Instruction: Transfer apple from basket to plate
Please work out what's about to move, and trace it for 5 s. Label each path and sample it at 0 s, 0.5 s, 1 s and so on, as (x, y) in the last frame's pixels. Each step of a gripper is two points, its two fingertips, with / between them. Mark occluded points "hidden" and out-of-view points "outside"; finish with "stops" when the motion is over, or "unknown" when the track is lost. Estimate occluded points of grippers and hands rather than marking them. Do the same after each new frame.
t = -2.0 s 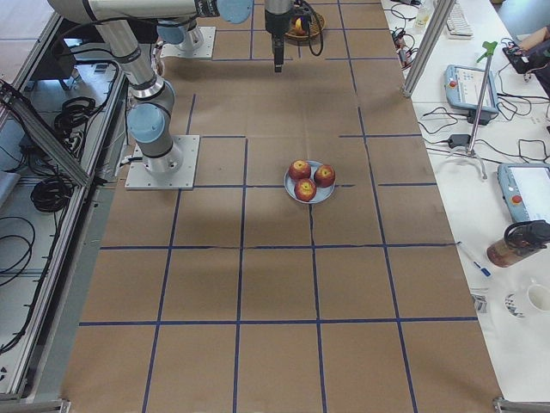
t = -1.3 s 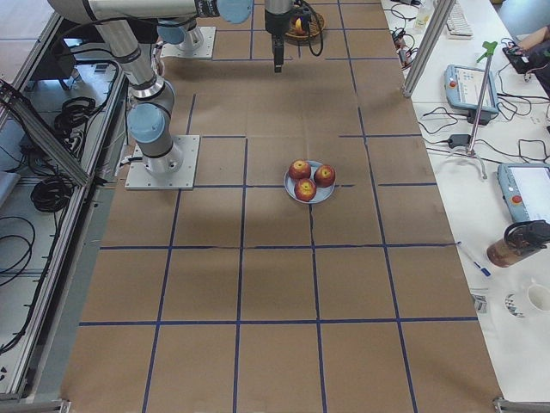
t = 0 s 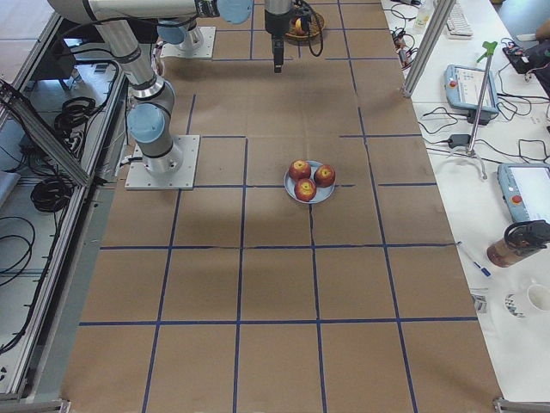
yellow-red apple: (301, 25) (301, 25) (301, 25) (301, 25) (301, 25) (301, 25) hidden hidden hidden hidden (308, 77)
robot's left gripper: outside outside outside/(293, 7) (304, 10)/(300, 20) (309, 21)/(304, 29) (310, 22)/(305, 31) (308, 24)/(303, 33) (307, 26)/(303, 33) (311, 24)/(308, 30) (312, 38)/(312, 45) (312, 70)/(312, 78)

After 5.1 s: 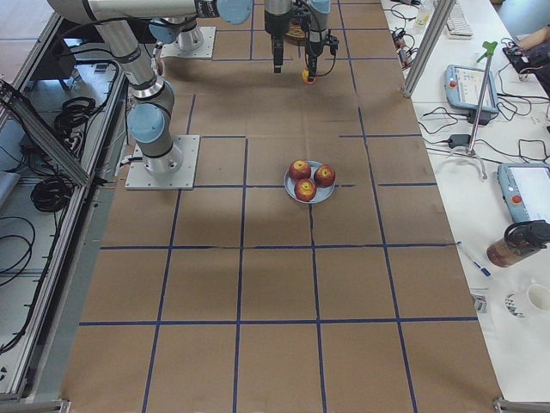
yellow-red apple: (308, 77) (308, 82) (308, 87) stops
robot's left gripper: (311, 75)/(311, 82) (310, 84)/(311, 92) (310, 86)/(310, 94) (311, 71)/(312, 84) (309, 23)/(309, 34) outside outside outside stops
robot's right gripper: (276, 56)/(277, 73) (276, 56)/(277, 73) (277, 56)/(277, 73) (277, 56)/(278, 73) (278, 56)/(279, 73) (284, 56)/(285, 73) (297, 45)/(298, 61) (305, 43)/(305, 57) (306, 56)/(307, 69) (311, 76)/(311, 88) (311, 86)/(312, 98)

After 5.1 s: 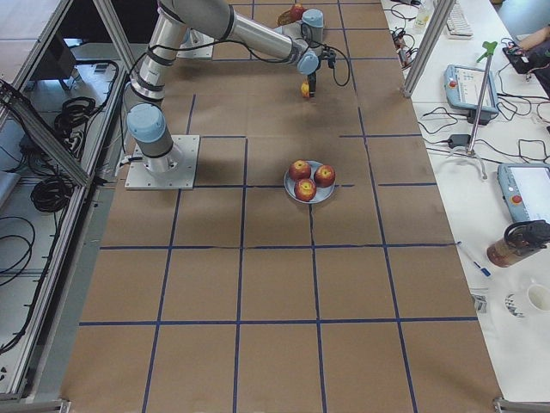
yellow-red apple: (308, 89) (310, 82) (313, 75) (315, 85) (315, 126) (313, 142) (310, 156) (308, 170) (310, 169) stops
robot's right gripper: (311, 86)/(312, 98) (312, 89)/(312, 97) (316, 75)/(317, 82) (319, 79)/(321, 88) (318, 122)/(322, 132) (315, 155)/(319, 167) (307, 164)/(310, 175) (309, 168)/(313, 179) (312, 164)/(316, 176) (314, 158)/(322, 176) (322, 149)/(330, 167)

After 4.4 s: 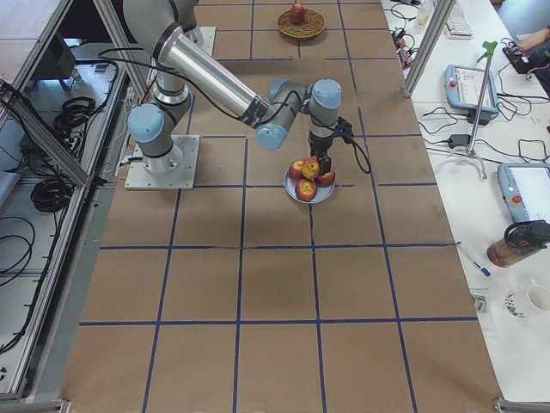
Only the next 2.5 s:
robot's right gripper: (314, 158)/(321, 176) (320, 153)/(328, 172) (321, 120)/(330, 138) (302, 73)/(307, 90) (286, 57)/(290, 73) (283, 58)/(287, 74)

